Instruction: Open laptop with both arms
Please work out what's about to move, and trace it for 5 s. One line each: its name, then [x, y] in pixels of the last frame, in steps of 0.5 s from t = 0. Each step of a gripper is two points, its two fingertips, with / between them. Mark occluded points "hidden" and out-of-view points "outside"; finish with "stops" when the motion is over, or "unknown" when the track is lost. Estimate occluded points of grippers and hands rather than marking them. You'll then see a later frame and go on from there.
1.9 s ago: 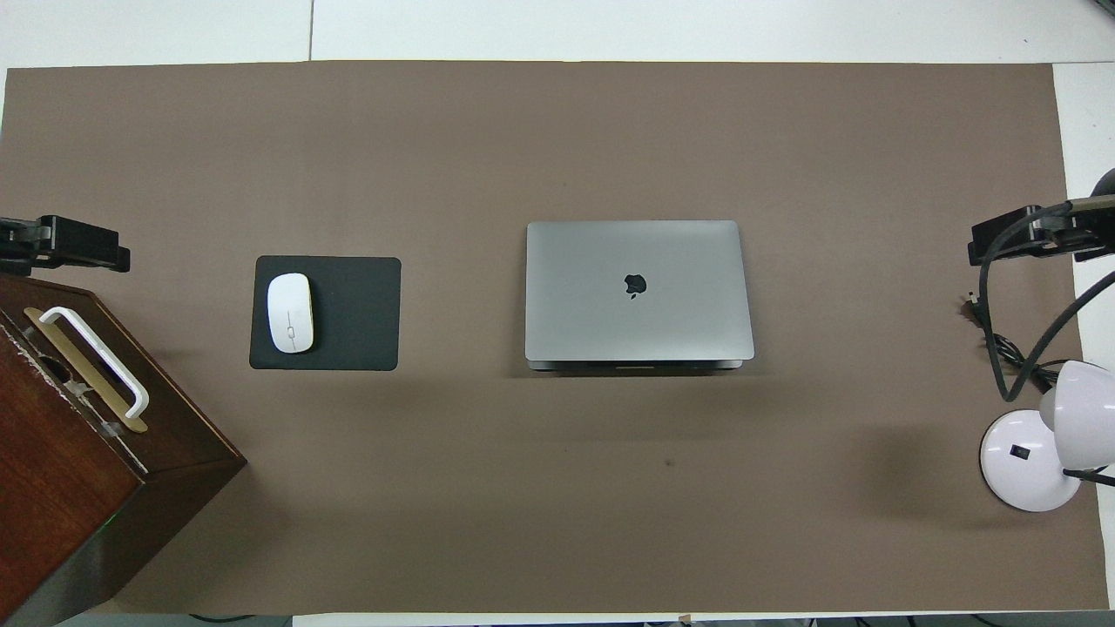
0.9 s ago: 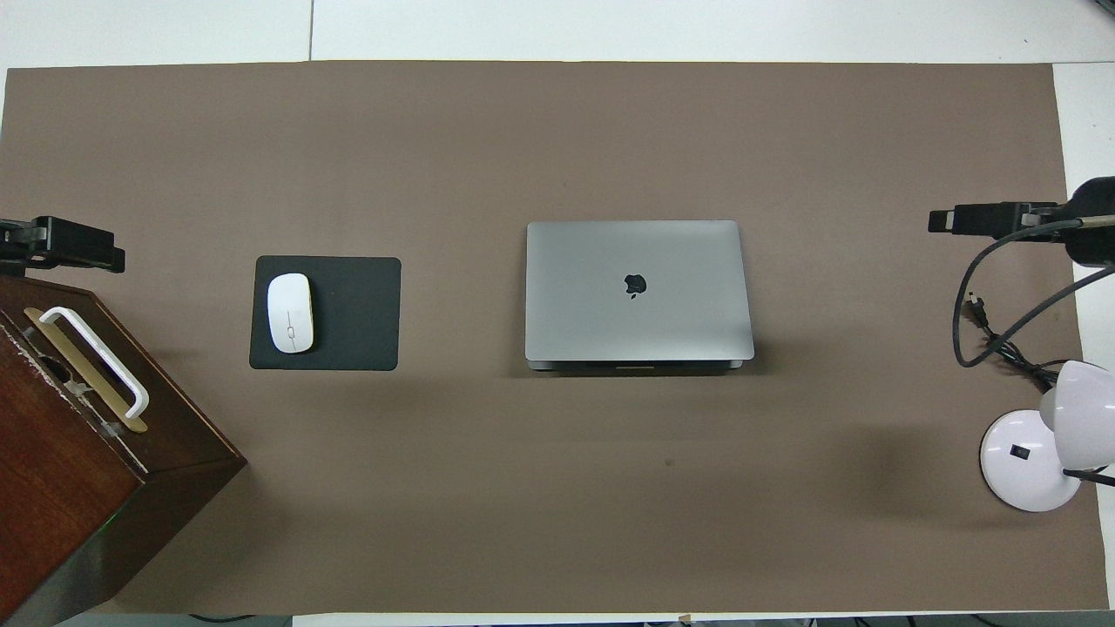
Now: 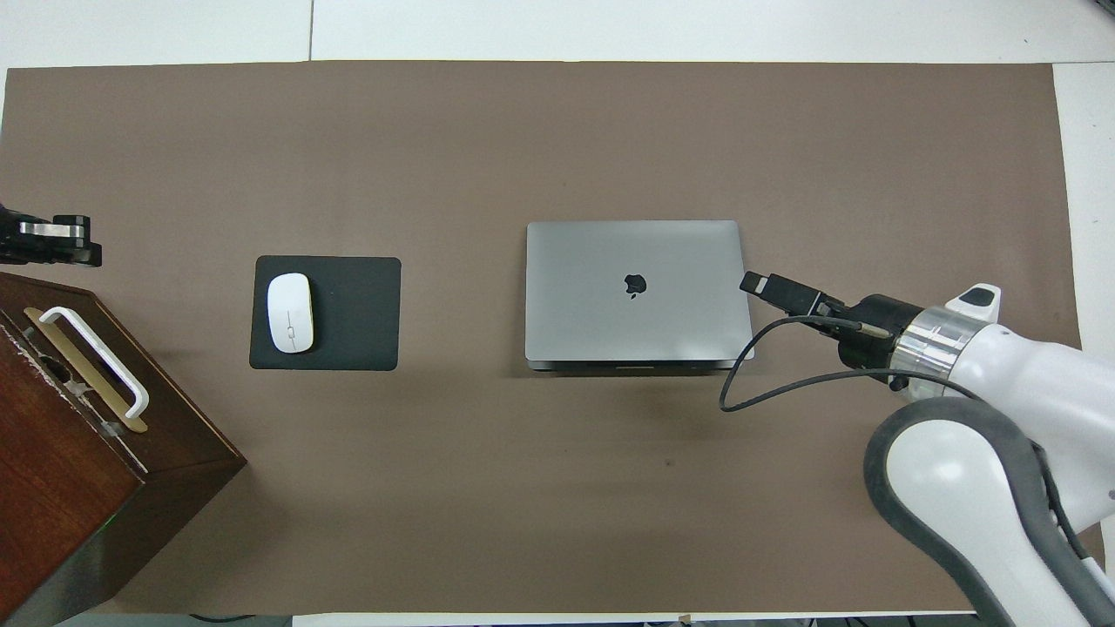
robot's left gripper: [89, 254]/[88, 254] [219, 259]/[218, 259] [303, 306]/[302, 306] [371, 342]/[371, 342] [426, 353]/[425, 353] [470, 361]/[470, 361] [496, 379]/[496, 379] [519, 374]/[518, 374] [533, 366]/[532, 365] [540, 359]/[539, 359] [542, 357]/[542, 357]
robot's right gripper: [789, 302]/[747, 279] [724, 352]/[692, 315] [713, 367]/[689, 321] [714, 372]/[689, 326] [713, 374]/[688, 328] [711, 373]/[684, 328] [707, 362]/[680, 317] stops

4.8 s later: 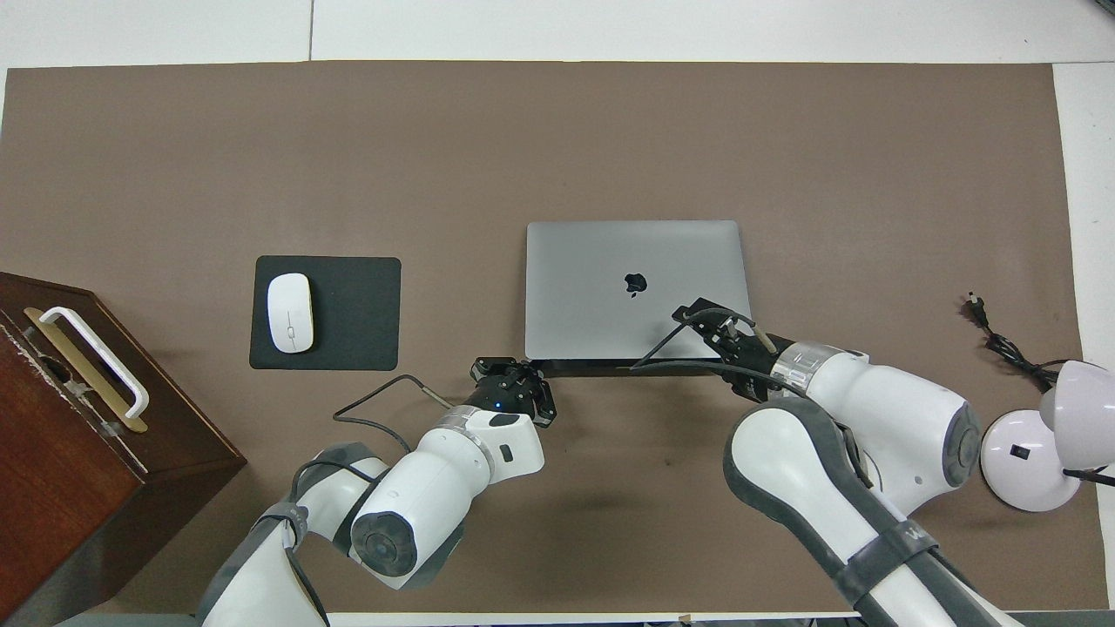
silver laptop: [638, 294] [638, 294] [638, 294] [638, 294] [638, 293] [638, 284] [639, 268] [639, 254] stops
robot's right gripper: [705, 358]/[678, 314] [703, 348]/[675, 304] [695, 323]/[667, 277] [688, 280]/[662, 232] [689, 250]/[665, 199] [692, 214]/[670, 159] [701, 182]/[682, 125] [699, 166]/[679, 109] [697, 155]/[678, 96] [730, 125]/[686, 76] [881, 112]/[809, 93]

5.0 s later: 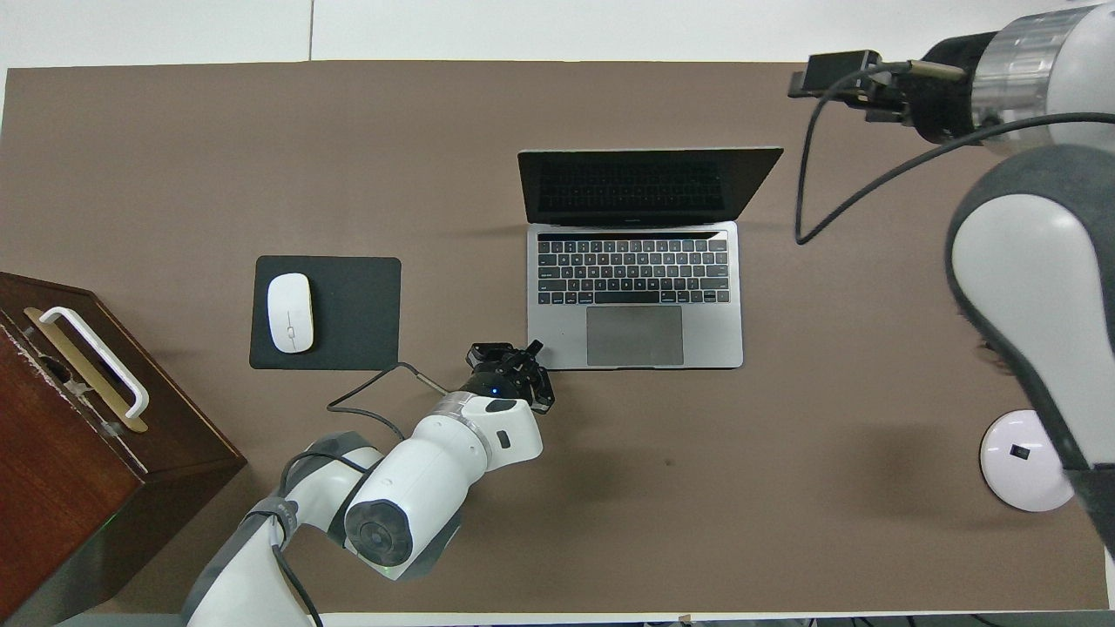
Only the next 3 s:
robot's left gripper: [539, 343]/[538, 343] [496, 329]/[495, 329] [390, 296]/[369, 290] [274, 289]/[195, 282] [151, 271]/[61, 276] [135, 267]/[41, 272] [149, 270]/[57, 275]
robot's right gripper: [871, 108]/[799, 86] [1067, 160]/[969, 168] [1089, 220]/[990, 226] [1086, 234]/[987, 240] [1089, 252]/[989, 258] [1095, 258]/[995, 264] [1095, 259]/[995, 264]

